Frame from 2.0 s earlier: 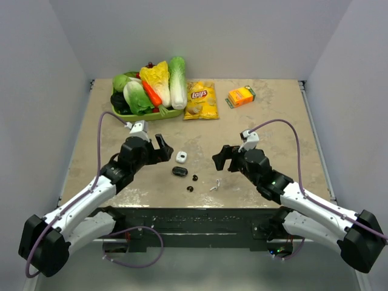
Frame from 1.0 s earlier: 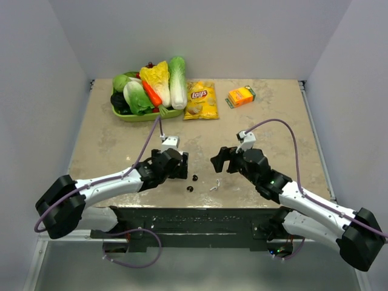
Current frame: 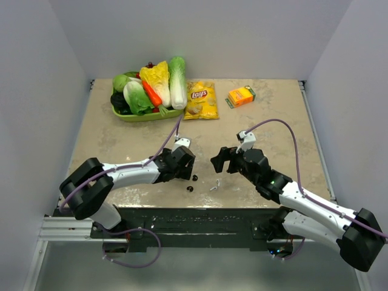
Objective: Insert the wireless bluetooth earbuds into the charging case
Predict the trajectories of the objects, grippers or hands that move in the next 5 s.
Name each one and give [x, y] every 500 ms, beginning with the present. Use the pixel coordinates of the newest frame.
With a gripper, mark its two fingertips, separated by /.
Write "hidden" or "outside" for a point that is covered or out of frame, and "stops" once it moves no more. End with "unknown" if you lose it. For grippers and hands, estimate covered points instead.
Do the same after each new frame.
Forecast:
black charging case: hidden hidden hidden hidden [192, 161] [196, 162] [198, 161] stops
robot's left gripper: [170, 167]/[187, 171] [170, 168]/[187, 173] [170, 168]/[188, 173] [172, 169]/[186, 173] [185, 150]/[199, 156] [195, 153]/[204, 169] [198, 152]/[206, 169] stops
robot's right gripper: [211, 159]/[229, 155] [211, 159]/[229, 155] [211, 159]/[229, 156] [211, 160]/[229, 156] [208, 140]/[227, 137] [204, 148]/[222, 141] [196, 159]/[212, 150] [196, 159]/[212, 151] stops

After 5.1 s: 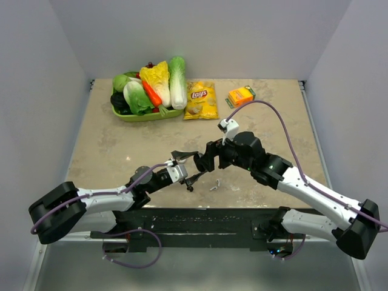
black charging case: [199, 162] [200, 161] [200, 161] [201, 161] [201, 161] [206, 157] [208, 156] [211, 159] [213, 157] [212, 158] hidden
robot's left gripper: [199, 153]/[207, 170] [199, 153]/[207, 170] [198, 153]/[206, 170] [199, 153]/[207, 170] [199, 152]/[207, 169] [202, 147]/[211, 164] [196, 144]/[208, 164] [206, 154]/[208, 177] [211, 154]/[212, 177] [213, 146]/[214, 167] [217, 156]/[216, 163]
robot's right gripper: [200, 160]/[215, 152] [204, 159]/[218, 152] [202, 158]/[212, 153] [201, 156]/[208, 153] [205, 154]/[205, 154] [209, 149]/[210, 149] [213, 147]/[213, 146] [216, 148]/[216, 147] stops

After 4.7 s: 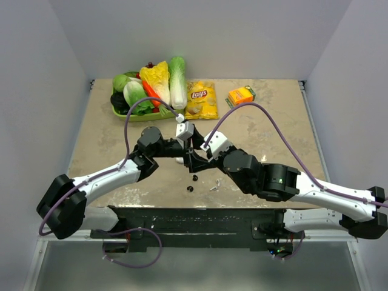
black charging case: hidden hidden hidden hidden hidden hidden hidden [204, 159] [192, 164] [183, 166] [180, 163]
robot's left gripper: [216, 148]/[216, 165] [217, 154]/[216, 165] [218, 156]/[217, 164] [218, 158]/[217, 164] [218, 155]/[217, 167] [218, 157]/[216, 170] [217, 163]/[217, 168] [212, 162]/[212, 167] [195, 174]/[197, 179] [189, 169]/[191, 174] [187, 164]/[189, 169]
robot's right gripper: [218, 147]/[218, 147] [218, 147]/[218, 147] [217, 148]/[217, 147] [217, 148]/[217, 148] [213, 151]/[213, 151] [212, 151]/[212, 151] [213, 151]/[213, 150] [207, 149]/[226, 135] [211, 157]/[226, 150] [208, 161]/[224, 156] [202, 160]/[219, 155]

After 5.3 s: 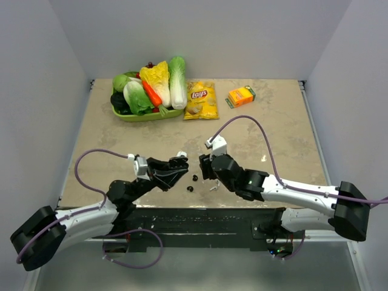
black charging case: [178, 162] [162, 160] [162, 159] [164, 159] [165, 159] [165, 159] [166, 159] [172, 161] [188, 167] [201, 172] [203, 173]
black earbud: [195, 178] [195, 178] hidden [195, 178] [194, 177] [193, 177] [195, 177] [206, 170] [219, 166] [219, 173] hidden
robot's left gripper: [185, 163]/[187, 168] [170, 158]/[173, 164] [171, 158]/[173, 164] [173, 158]/[175, 164] [174, 158]/[176, 164] [174, 158]/[176, 164] [174, 158]/[177, 164] [178, 158]/[180, 164] [193, 169]/[194, 174] [207, 177]/[207, 183] [209, 179]/[208, 184]
robot's right gripper: [200, 165]/[211, 160] [192, 179]/[200, 174] [191, 173]/[199, 169] [194, 172]/[201, 169] [195, 175]/[202, 172] [192, 175]/[197, 172] [190, 175]/[192, 174] [206, 161]/[206, 160] [221, 158]/[221, 158] [209, 173]/[209, 173] [202, 177]/[203, 176]

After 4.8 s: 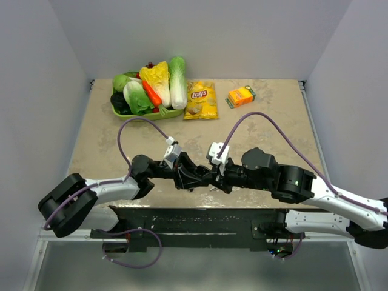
black charging case: [202, 173] [204, 175] [202, 178] [200, 177] [200, 179] [200, 182] [199, 181] [197, 184] [201, 173] [203, 166] [204, 166]
robot's left gripper: [209, 178]/[208, 183] [210, 181]/[208, 186] [208, 185]/[207, 190] [207, 182]/[206, 187] [205, 185]/[205, 190] [202, 189]/[202, 194] [203, 185]/[203, 191] [202, 189]/[201, 195] [208, 180]/[207, 186] [214, 167]/[213, 174] [214, 168]/[213, 176]
robot's right gripper: [203, 178]/[203, 178] [201, 173]/[201, 172] [198, 171]/[198, 171] [197, 171]/[198, 171] [198, 171]/[198, 171] [198, 172]/[198, 171] [198, 172]/[198, 172] [194, 174]/[194, 174] [194, 173]/[195, 173] [201, 162]/[201, 162] [201, 163]/[201, 163]

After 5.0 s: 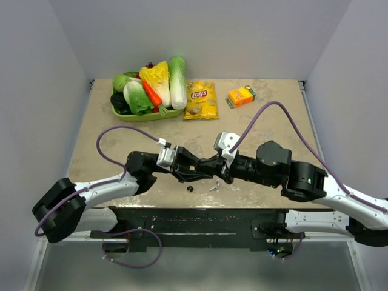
black charging case: [204, 166] [205, 170] [204, 171] [203, 171] [203, 172] [202, 172] [200, 172] [198, 173] stops
robot's left gripper: [214, 168]/[213, 176] [214, 173]/[212, 180] [213, 175]/[211, 182] [212, 176]/[210, 182] [212, 176]/[210, 183] [211, 176]/[210, 182] [211, 174]/[210, 180] [209, 174]/[208, 180] [203, 172]/[203, 179] stops
robot's right gripper: [201, 163]/[201, 163] [200, 166]/[200, 166] [201, 167]/[201, 166] [198, 167]/[198, 167] [200, 170]/[200, 169] [197, 170]/[197, 169] [194, 170]/[198, 164] [218, 160]/[227, 150] [212, 170]/[224, 161] [200, 173]/[214, 160] [198, 174]/[211, 160]

